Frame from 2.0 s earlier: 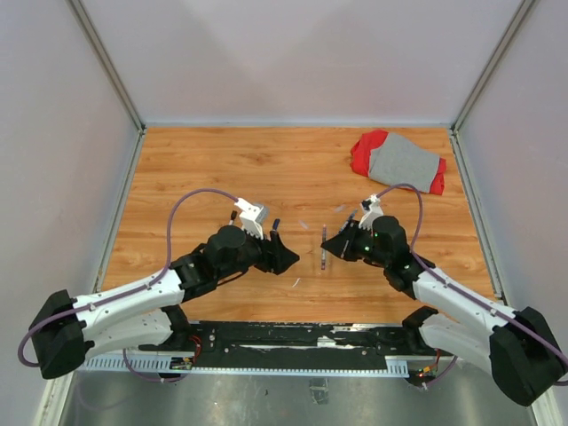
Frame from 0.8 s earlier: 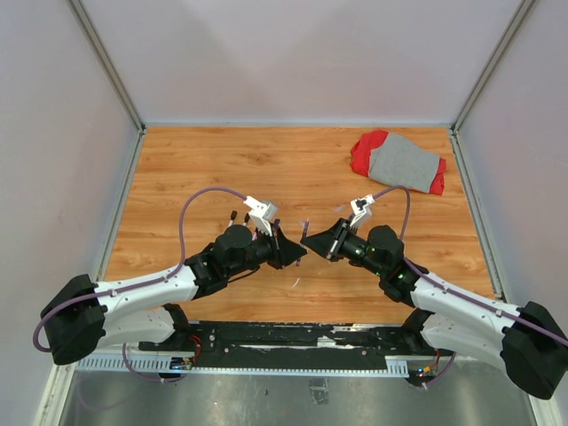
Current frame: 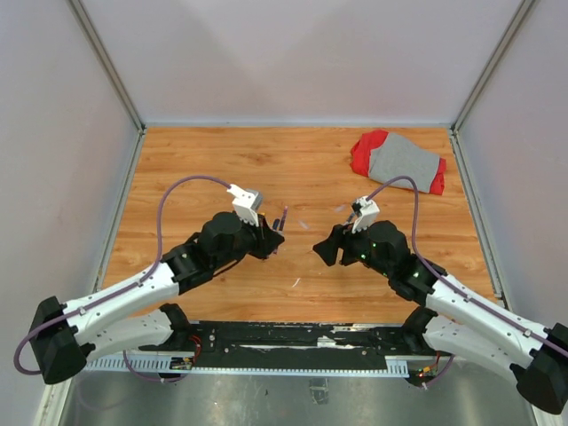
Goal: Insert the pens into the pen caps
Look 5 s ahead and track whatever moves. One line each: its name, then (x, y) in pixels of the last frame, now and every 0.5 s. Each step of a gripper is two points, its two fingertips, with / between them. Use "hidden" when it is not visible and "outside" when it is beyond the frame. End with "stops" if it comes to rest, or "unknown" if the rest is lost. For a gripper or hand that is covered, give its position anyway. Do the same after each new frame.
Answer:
purple pen: (280, 231) (245, 219) (232, 218) (230, 219) stops
translucent pen cap: (304, 225) (304, 225) hidden hidden hidden hidden hidden hidden (313, 280) stops
robot's left gripper: (282, 237)/(283, 237) (246, 223)/(248, 224) (235, 227)/(237, 228) (232, 227)/(234, 227) stops
robot's right gripper: (315, 245)/(333, 240) (316, 243)/(337, 234) (299, 234)/(313, 225) (296, 228)/(304, 222) (300, 228)/(304, 224) (311, 241)/(314, 239) (318, 274)/(320, 271) (313, 283)/(314, 280) (306, 274)/(319, 255) (307, 264)/(333, 265) (304, 273)/(329, 282)

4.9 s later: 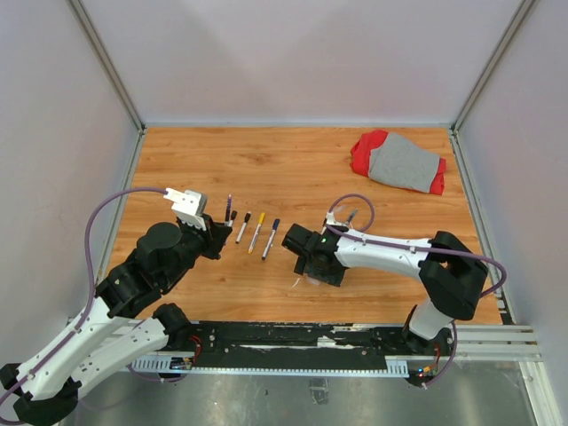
robot's right gripper: (304, 273)/(329, 281) (304, 277)/(325, 285) (308, 279)/(321, 284) (316, 269)/(328, 273) (312, 267)/(323, 262) (305, 279)/(310, 268) (303, 283)/(305, 272) (304, 285)/(306, 274) (302, 288)/(305, 270) (297, 280)/(306, 253) (293, 258)/(320, 244)

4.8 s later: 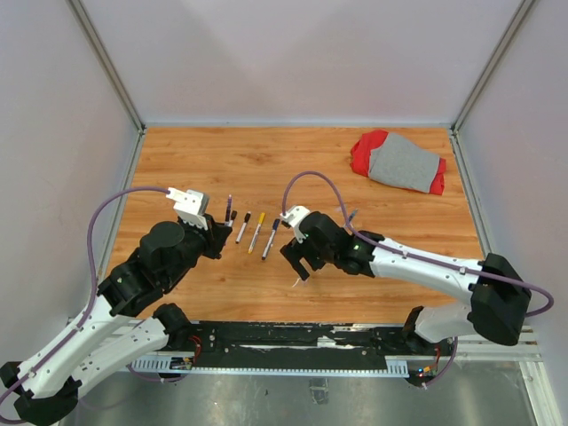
robot's right gripper: (294, 266)/(314, 244) (299, 256)/(328, 255) (303, 267)/(327, 270) (302, 272)/(325, 275) (303, 273)/(322, 276) (303, 273)/(318, 276) (300, 275)/(317, 278) (302, 276)/(313, 278) (306, 277)/(309, 278) (307, 273)/(311, 274) (312, 268)/(316, 267)

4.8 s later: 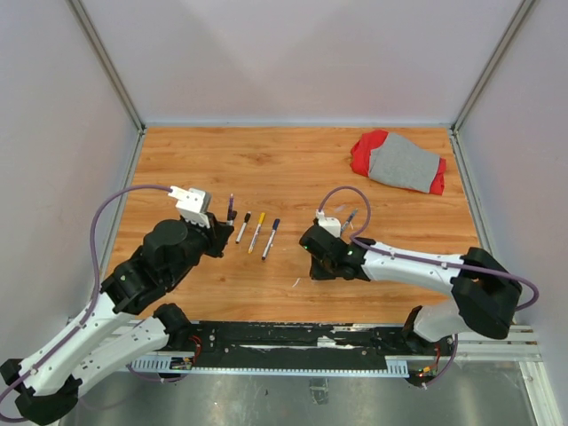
purple pen: (229, 218) (250, 227) (280, 248) (303, 263) (312, 264) stops
translucent pen cap: (313, 280) (321, 270) (333, 258) (330, 253) (329, 242) (329, 238) (329, 235) (328, 235) (327, 237) (324, 240) (321, 243)
robot's left gripper: (231, 225)/(233, 226) (251, 231)/(252, 232) (280, 253)/(281, 254) (305, 271)/(306, 272) (313, 270)/(314, 271) stops
robot's right gripper: (312, 272)/(316, 272) (319, 263)/(322, 262) (332, 252)/(336, 252) (330, 248)/(333, 248) (330, 238)/(331, 237) (332, 232)/(333, 232) (331, 229)/(332, 229) (330, 230)/(331, 229) (327, 233)/(328, 232) (324, 238)/(325, 237) (321, 240)/(322, 240)

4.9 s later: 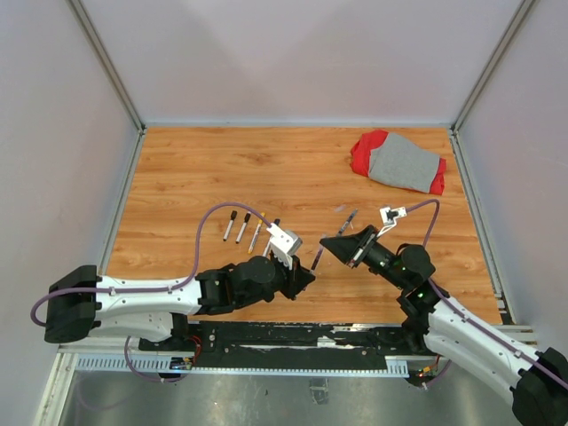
purple pen: (314, 264) (310, 267) (306, 271) (306, 264) (305, 255) (307, 258) (309, 261) (309, 261) (305, 266) (300, 277) (298, 282)
translucent pen cap: (321, 243) (319, 245) (314, 250) (314, 242) (311, 230) (312, 234) (314, 239) (314, 241) (312, 247) (307, 260) (306, 265)
robot's left gripper: (314, 274)/(315, 275) (310, 273)/(311, 274) (306, 277)/(307, 278) (303, 278)/(304, 278) (308, 260)/(310, 261) (310, 264)/(311, 265) (311, 266)/(313, 267) (311, 267)/(313, 268) (306, 271)/(307, 272) (301, 281)/(302, 282) (296, 288)/(297, 289)
robot's right gripper: (321, 240)/(322, 239) (318, 243)/(320, 242) (312, 250)/(313, 249) (303, 278)/(304, 277) (316, 274)/(321, 270) (321, 225)/(346, 218) (304, 231)/(317, 226) (309, 229)/(311, 228) (308, 237)/(309, 236) (303, 249)/(305, 249) (301, 257)/(303, 257)

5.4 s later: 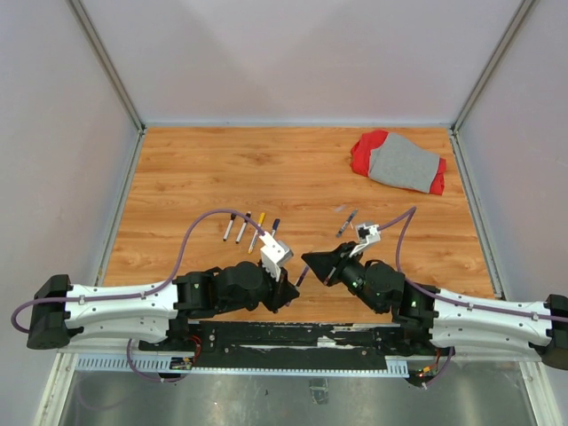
purple pen: (297, 285) (297, 286) (300, 288) (302, 287) (307, 263) (298, 266) (288, 259) hidden (285, 249) stops
translucent pen cap: (306, 267) (305, 269) (309, 270) (310, 269) (309, 239) (301, 243) (293, 236) (294, 231) hidden hidden hidden
robot's left gripper: (299, 288)/(300, 289) (296, 291)/(297, 292) (300, 291)/(302, 292) (303, 290)/(304, 292) (310, 269)/(311, 270) (298, 274)/(300, 275) (289, 267)/(291, 267) (286, 259)/(287, 260) stops
robot's right gripper: (304, 257)/(306, 257) (301, 260)/(303, 260) (306, 260)/(308, 260) (306, 260)/(308, 259) (307, 262)/(319, 257) (333, 236)/(357, 229) (339, 240)/(368, 236) (343, 248)/(371, 244) (345, 256)/(373, 254) stops

